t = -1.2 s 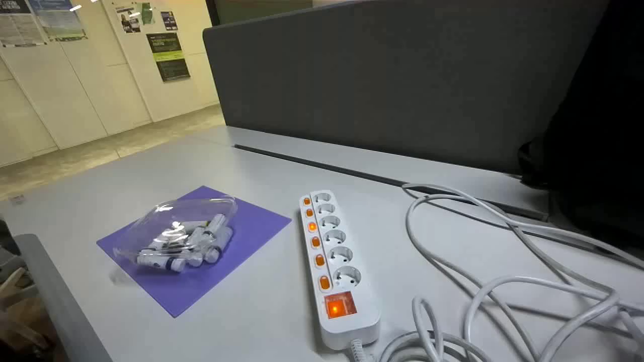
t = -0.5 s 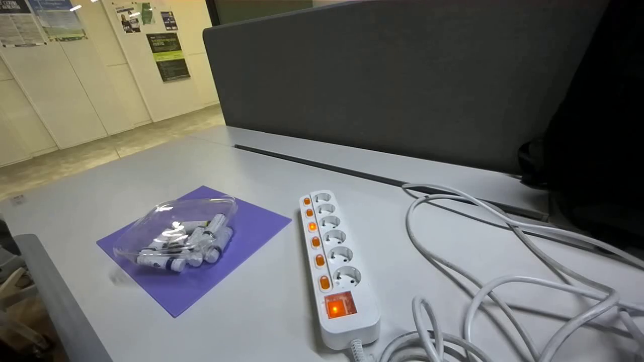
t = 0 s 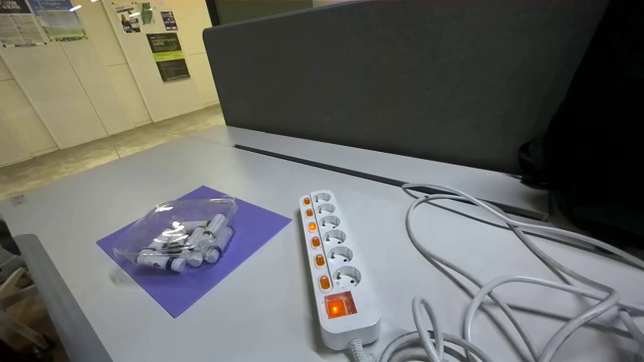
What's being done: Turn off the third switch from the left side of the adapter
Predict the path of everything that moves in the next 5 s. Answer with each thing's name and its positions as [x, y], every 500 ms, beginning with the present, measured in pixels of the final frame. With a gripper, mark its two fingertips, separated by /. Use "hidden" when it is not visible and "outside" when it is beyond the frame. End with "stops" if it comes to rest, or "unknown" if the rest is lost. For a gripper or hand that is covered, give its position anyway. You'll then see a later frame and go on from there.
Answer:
black robot gripper: outside outside [216, 132]/[211, 130] [242, 155]/[238, 153] [263, 169]/[259, 167] [283, 176]/[279, 174] [303, 193]/[299, 191] [311, 206]/[308, 203] [314, 213]/[311, 210] [316, 219]/[312, 216] [315, 219]/[311, 215]

